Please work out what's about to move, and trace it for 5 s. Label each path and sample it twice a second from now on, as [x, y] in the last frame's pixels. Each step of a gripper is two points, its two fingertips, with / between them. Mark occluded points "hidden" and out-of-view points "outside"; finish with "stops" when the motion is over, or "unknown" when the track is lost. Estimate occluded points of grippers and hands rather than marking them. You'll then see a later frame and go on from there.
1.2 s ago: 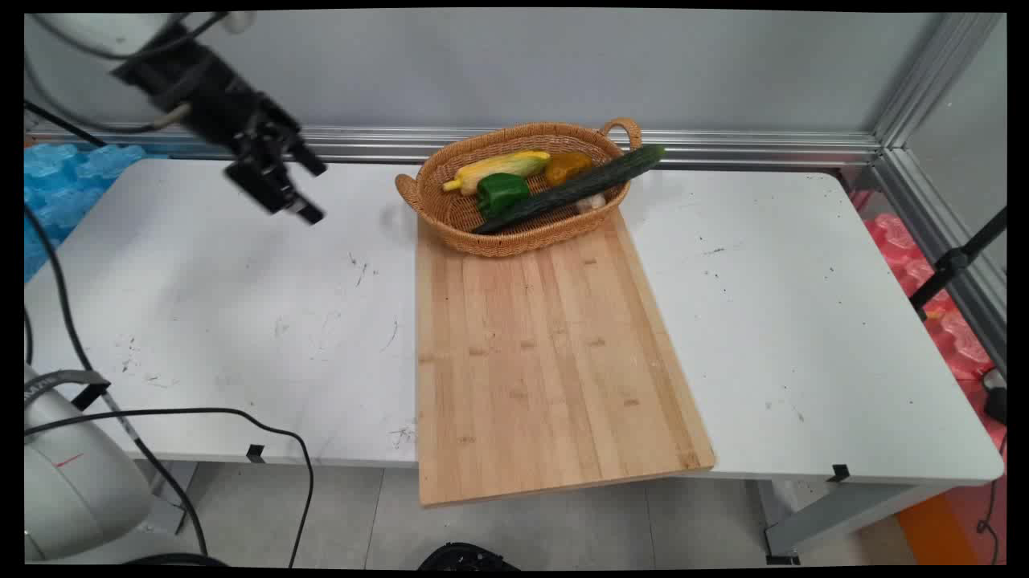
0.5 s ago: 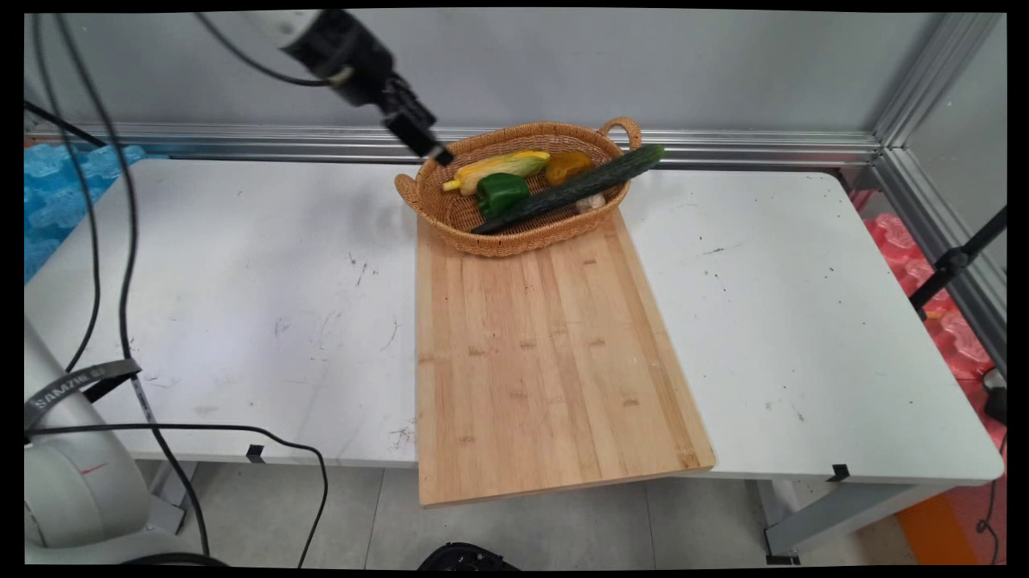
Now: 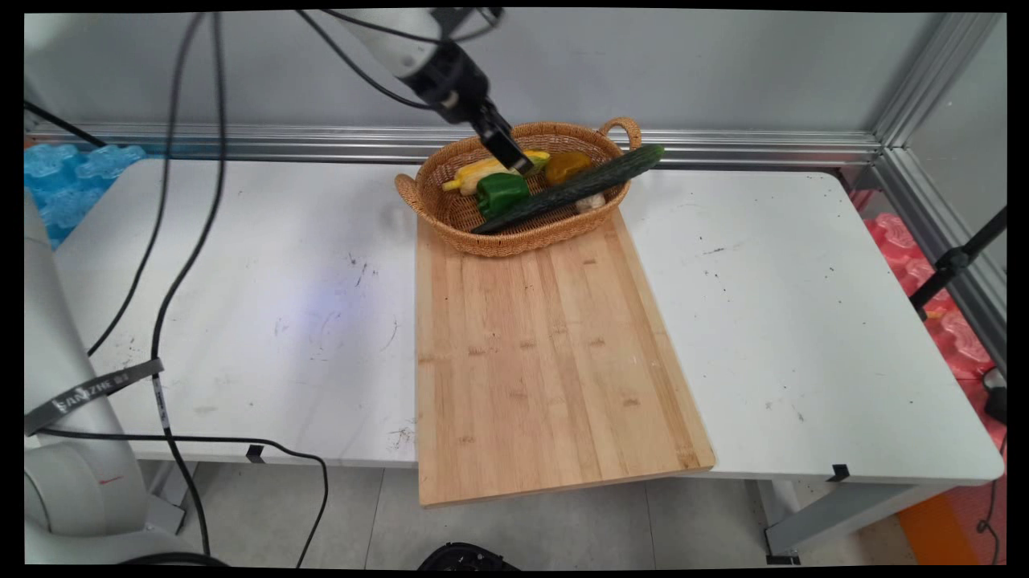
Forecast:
long green cucumber: [574, 188] [574, 188] [574, 182] [575, 167] [583, 141] [599, 117] [597, 137] [571, 195] [545, 250] [526, 291] [523, 313]
black two-finger gripper: [529, 169]/[510, 136] [559, 190]/[543, 166] [578, 195]/[564, 177] [578, 177]/[568, 160] [589, 150]/[579, 133] [610, 129]/[597, 110] [612, 149]/[599, 129] [591, 206]/[580, 185] [570, 259]/[562, 238] [554, 299]/[547, 280] [550, 320]/[543, 302]

